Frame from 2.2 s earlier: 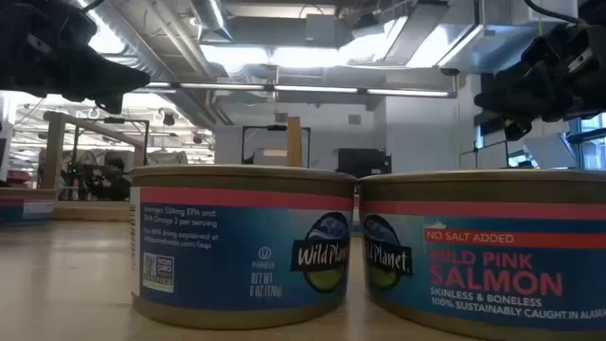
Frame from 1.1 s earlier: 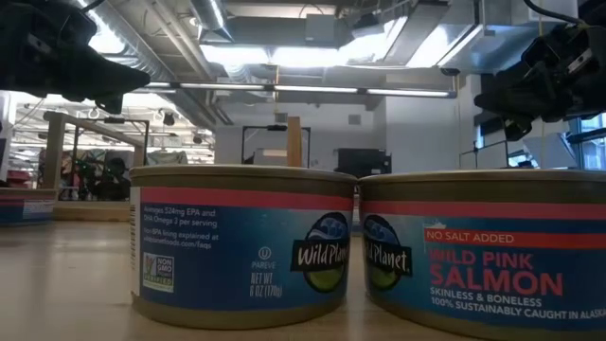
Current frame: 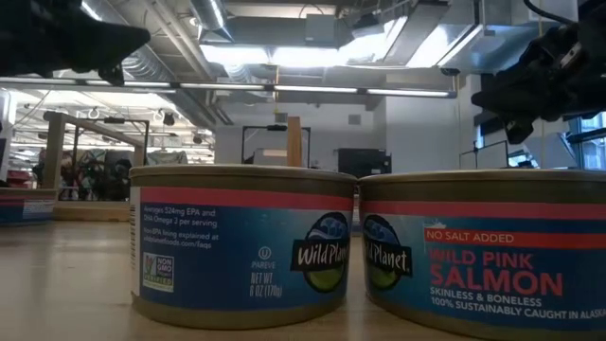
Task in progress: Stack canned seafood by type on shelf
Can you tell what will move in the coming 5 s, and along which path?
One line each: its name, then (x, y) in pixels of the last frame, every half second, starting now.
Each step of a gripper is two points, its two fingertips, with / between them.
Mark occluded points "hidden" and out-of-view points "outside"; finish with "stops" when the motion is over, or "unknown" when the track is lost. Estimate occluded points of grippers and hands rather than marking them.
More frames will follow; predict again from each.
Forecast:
robot's left gripper: (150, 34)/(149, 34) (182, 59)/(182, 58) (267, 81)/(267, 81) (351, 124)/(351, 124) (356, 163)/(356, 163) (358, 160)/(367, 155) (355, 173)/(365, 173) (347, 202)/(352, 203) (394, 204)/(403, 203) (375, 190)/(382, 189) (370, 195)/(374, 195)
robot's right gripper: (470, 103)/(469, 104) (466, 103)/(466, 104) (466, 103)/(466, 104) (466, 104)/(466, 104) (467, 107)/(467, 107) (470, 104)/(468, 108) (464, 109)/(457, 120) (452, 119)/(442, 129) (431, 110)/(420, 116) (446, 137)/(425, 141) (437, 180)/(402, 165)

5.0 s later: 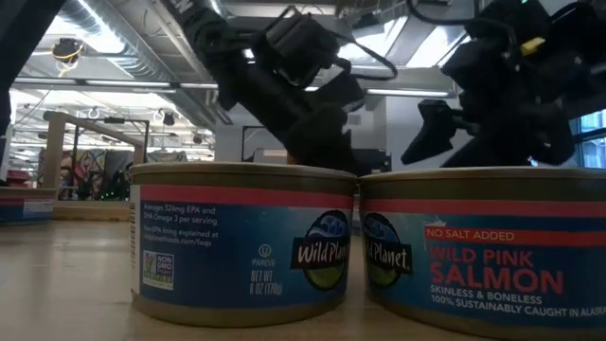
blue and pink salmon can: hidden hidden hidden (412, 174) (400, 123) (389, 72) (375, 43) (312, 62) (217, 111) (184, 155) hidden
robot's left gripper: (370, 195)/(374, 195) (368, 221)/(376, 217) (372, 217)/(381, 209) (372, 154)/(379, 143) (373, 60)/(374, 52) (379, 43)/(383, 26) (381, 34)/(383, 26) (315, 50)/(316, 46) (210, 113)/(216, 117) (179, 160)/(186, 169) (154, 179)/(160, 190)
robot's right gripper: (437, 180)/(402, 165) (428, 224)/(393, 190) (415, 230)/(387, 196) (427, 193)/(411, 172) (442, 65)/(426, 68) (400, 58)/(394, 60) (378, 49)/(373, 53) (426, 19)/(407, 32) (425, 82)/(411, 82) (407, 126)/(403, 121) (407, 132)/(403, 126)

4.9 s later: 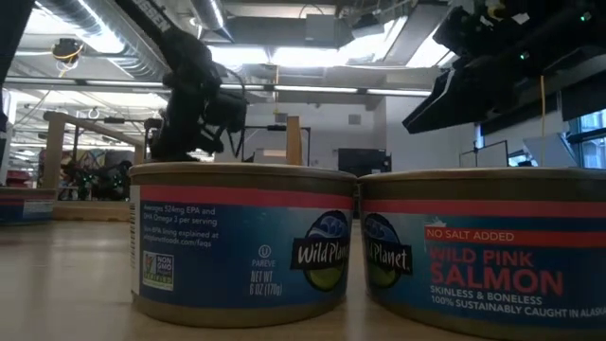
blue and pink salmon can: hidden hidden (137, 188) (138, 191) (146, 201) stops
robot's left gripper: (158, 178)/(164, 189) (148, 178)/(154, 189) (141, 187)/(147, 198) (142, 191)/(152, 206) (152, 183)/(160, 196) (158, 190)/(167, 200) (149, 180)/(158, 195) (239, 123)/(250, 116) (288, 132)/(289, 122) (274, 184)/(274, 182) (295, 201)/(295, 200)
robot's right gripper: (407, 131)/(403, 126) (407, 132)/(403, 126) (407, 131)/(403, 127) (407, 131)/(403, 127) (406, 130)/(403, 126) (406, 130)/(403, 126) (406, 130)/(403, 126) (406, 129)/(402, 124) (403, 117)/(394, 117) (382, 130)/(373, 128) (372, 134)/(362, 129)

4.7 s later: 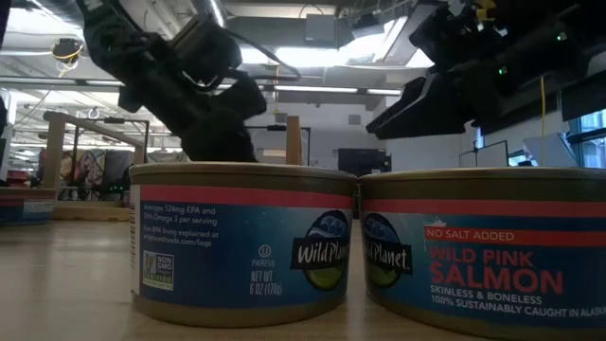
blue and pink salmon can: hidden hidden hidden hidden hidden hidden (398, 135) (379, 109) (357, 70) (340, 72) (234, 123)
robot's left gripper: (273, 202)/(274, 202) (315, 182)/(315, 180) (306, 209)/(304, 211) (300, 217)/(302, 214) (303, 214)/(307, 207) (306, 208)/(312, 199) (320, 125)/(321, 111) (345, 87)/(345, 80) (350, 69)/(351, 64) (333, 70)/(333, 70) (232, 117)/(232, 122)
robot's right gripper: (373, 136)/(365, 130) (377, 133)/(362, 130) (363, 160)/(336, 150) (363, 210)/(337, 169) (366, 233)/(334, 183) (335, 218)/(324, 191) (395, 179)/(381, 160) (377, 100)/(372, 95) (353, 68)/(352, 69) (402, 42)/(382, 53) (459, 92)/(429, 94)

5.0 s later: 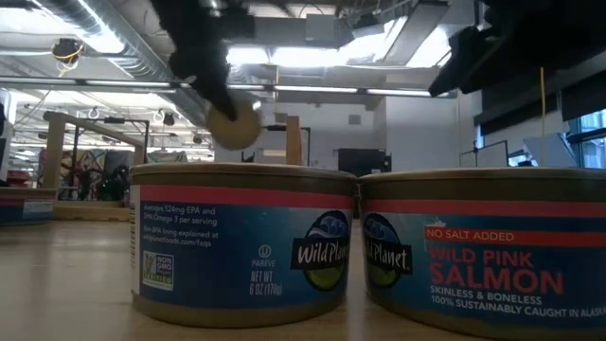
blue and pink salmon can: (234, 123) (198, 140) (167, 156) (156, 169) (148, 179) (148, 177) (148, 177) (148, 177) (148, 179) stops
robot's left gripper: (232, 117)/(232, 122) (172, 146)/(178, 154) (165, 143)/(170, 154) (155, 162)/(155, 176) (147, 172)/(148, 185) (145, 173)/(146, 186) (148, 170)/(148, 184) (149, 169)/(148, 183) (150, 171)/(150, 184) (151, 167)/(151, 193) (154, 168)/(154, 194)
robot's right gripper: (459, 92)/(429, 94) (452, 111)/(426, 106) (446, 124)/(421, 116) stops

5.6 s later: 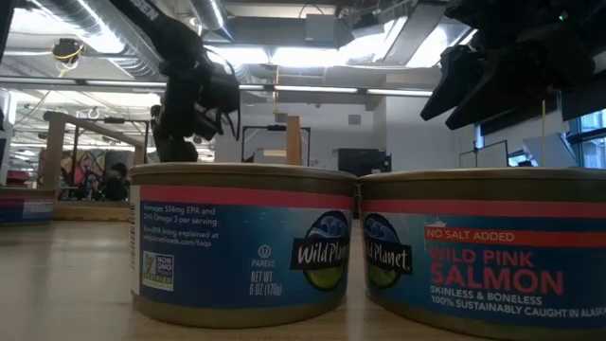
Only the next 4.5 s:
blue and pink salmon can: (242, 245) (242, 245) (242, 245) (242, 245) (246, 244) (263, 234) (281, 225) (290, 222) (297, 220) (297, 204)
robot's left gripper: (161, 157)/(167, 178) (207, 136)/(220, 149) (254, 116)/(273, 122) (261, 71)/(274, 63) (275, 54)/(283, 4) (274, 92)/(273, 21) (272, 195)/(283, 197) (300, 142)/(312, 138) (281, 176)/(287, 176) (257, 218)/(263, 214)
robot's right gripper: (447, 127)/(422, 118) (446, 127)/(422, 117) (455, 129)/(425, 122) (455, 126)/(425, 122) (458, 119)/(426, 126) (461, 126)/(413, 151) (471, 144)/(416, 169) (431, 143)/(392, 155) (385, 149)/(341, 136) (347, 213)/(313, 163)

